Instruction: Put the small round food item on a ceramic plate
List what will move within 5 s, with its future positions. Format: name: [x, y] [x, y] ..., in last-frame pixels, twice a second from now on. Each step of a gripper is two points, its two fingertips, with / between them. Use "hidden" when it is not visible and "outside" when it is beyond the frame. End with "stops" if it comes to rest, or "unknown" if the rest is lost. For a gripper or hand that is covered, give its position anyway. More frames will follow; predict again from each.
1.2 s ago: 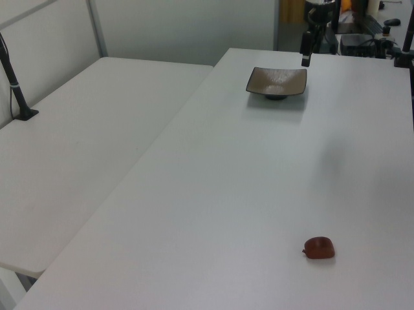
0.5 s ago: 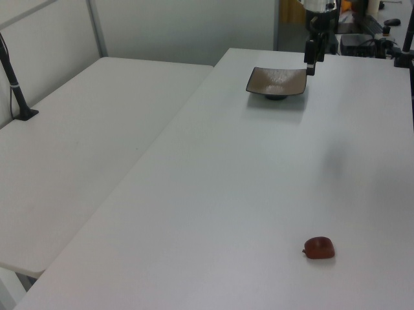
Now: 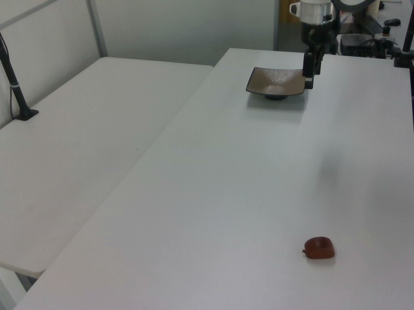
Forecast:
small reddish-brown food item: [319, 248] [319, 248] [319, 248] [319, 248] [319, 248] [319, 247] [317, 245] [308, 232] [297, 183] [291, 120] [292, 74]
gripper: [318, 74]/[311, 88] [309, 100]/[307, 113] [313, 139]/[319, 156] [309, 182]/[319, 202] [309, 221]/[320, 244] [313, 236]/[325, 260] [317, 247]/[322, 257] [316, 248]/[318, 252] [301, 191]/[302, 194] [290, 124]/[290, 127] [292, 76]/[292, 79]

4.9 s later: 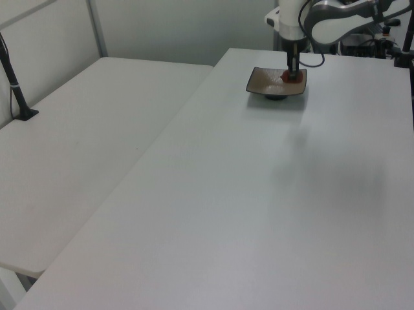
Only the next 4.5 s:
small reddish-brown food item: [292, 76] [295, 56] [286, 63] [277, 72] [274, 82] [273, 85] stops
gripper: [292, 80]/[292, 82] [296, 56]/[295, 58] [291, 65]/[290, 66] [278, 72]/[276, 73] [284, 75]/[271, 82] [285, 73]/[271, 82] [293, 69]/[280, 78] [321, 53]/[309, 63] [322, 56]/[313, 68] [319, 65]/[311, 79]

